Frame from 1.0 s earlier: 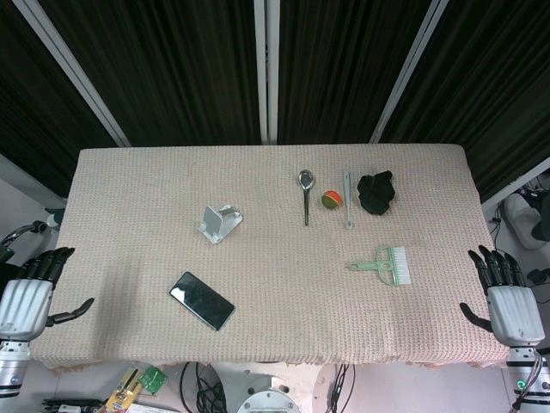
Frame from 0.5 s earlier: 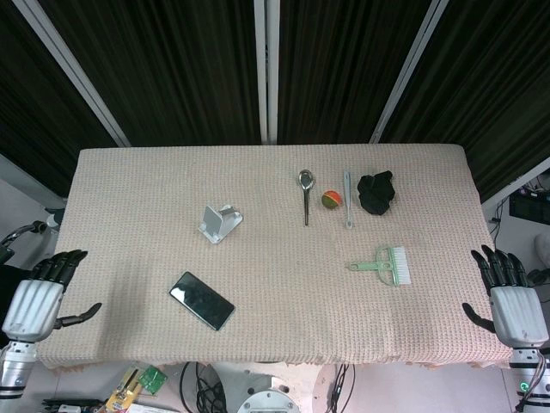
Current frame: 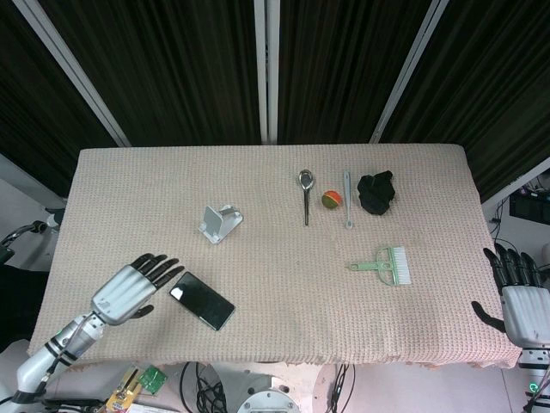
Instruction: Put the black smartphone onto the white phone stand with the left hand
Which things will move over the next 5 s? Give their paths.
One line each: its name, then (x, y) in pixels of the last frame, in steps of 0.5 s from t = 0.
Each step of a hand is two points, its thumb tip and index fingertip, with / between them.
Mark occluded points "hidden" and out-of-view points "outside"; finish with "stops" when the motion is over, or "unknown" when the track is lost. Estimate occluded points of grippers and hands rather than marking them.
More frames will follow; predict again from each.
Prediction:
black smartphone: (202, 301) (202, 301) (202, 301) (202, 301) (204, 299) (203, 297) (201, 289) (188, 265) (177, 235) (183, 220) (196, 213)
left robot hand: (153, 307)/(184, 268) (192, 321)/(229, 290) (193, 322)/(229, 287) (203, 325)/(238, 290) (204, 323)/(234, 292) (204, 319)/(230, 290) (205, 309)/(226, 278) (198, 283)/(206, 249) (189, 248)/(182, 215) (195, 225)/(183, 199) (207, 218)/(193, 192)
right robot hand: (473, 302)/(485, 249) (486, 303)/(501, 250) (486, 302)/(500, 250) (487, 303)/(503, 250) stops

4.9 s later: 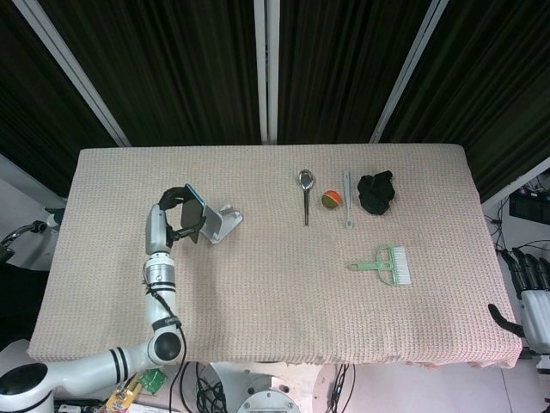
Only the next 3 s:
black smartphone: (193, 213) (207, 212) (210, 213) stops
left robot hand: (205, 218)/(191, 192) (219, 217)/(203, 191) (221, 218)/(206, 193) (222, 219)/(208, 194) (220, 216)/(194, 184) (224, 218)/(194, 179) (185, 238)/(166, 191)
right robot hand: (490, 305)/(502, 252) (493, 305)/(507, 254) (502, 308)/(517, 256) (501, 307)/(517, 255) (503, 307)/(519, 255) (503, 305)/(519, 253) (498, 305)/(512, 253)

